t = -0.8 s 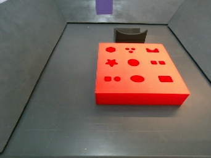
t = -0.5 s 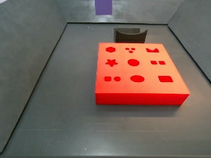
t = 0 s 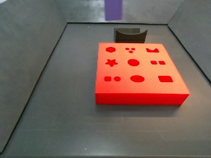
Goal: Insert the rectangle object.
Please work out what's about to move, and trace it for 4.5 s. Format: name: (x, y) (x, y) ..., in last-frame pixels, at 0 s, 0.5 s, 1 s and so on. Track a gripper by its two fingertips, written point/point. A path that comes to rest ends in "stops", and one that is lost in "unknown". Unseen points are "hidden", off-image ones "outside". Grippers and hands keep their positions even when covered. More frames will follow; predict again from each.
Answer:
purple rectangular peg: (113, 9) (126, 13) (139, 20) (152, 30) (167, 33) (174, 40) (177, 50) (174, 59) (171, 65) (167, 72)
robot gripper: outside outside outside (143, 22)/(166, 21) (157, 26)/(181, 24) (166, 34)/(188, 32) (170, 46)/(190, 44) (168, 57)/(187, 54) (164, 64)/(182, 62) (161, 71)/(178, 70)

